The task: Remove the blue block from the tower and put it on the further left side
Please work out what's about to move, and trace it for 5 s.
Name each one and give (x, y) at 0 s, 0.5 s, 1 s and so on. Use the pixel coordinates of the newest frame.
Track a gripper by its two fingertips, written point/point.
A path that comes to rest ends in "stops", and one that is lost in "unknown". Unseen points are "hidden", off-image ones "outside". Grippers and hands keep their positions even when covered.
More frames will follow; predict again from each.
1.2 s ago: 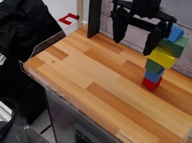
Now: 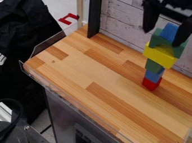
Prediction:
blue triangular block: (171, 33) (171, 33) (171, 32) (169, 31) (144, 30) (115, 28) (90, 37) (82, 47) (79, 56) (81, 58) (82, 59)
black robot gripper: (146, 32)/(175, 46) (151, 32)/(178, 46) (155, 33)/(177, 45) (156, 35)/(173, 44) (133, 34)/(149, 41) (105, 33)/(120, 38) (82, 43)/(96, 47) (73, 53)/(86, 56) (71, 62)/(84, 65) (71, 53)/(89, 58) (71, 48)/(93, 54)

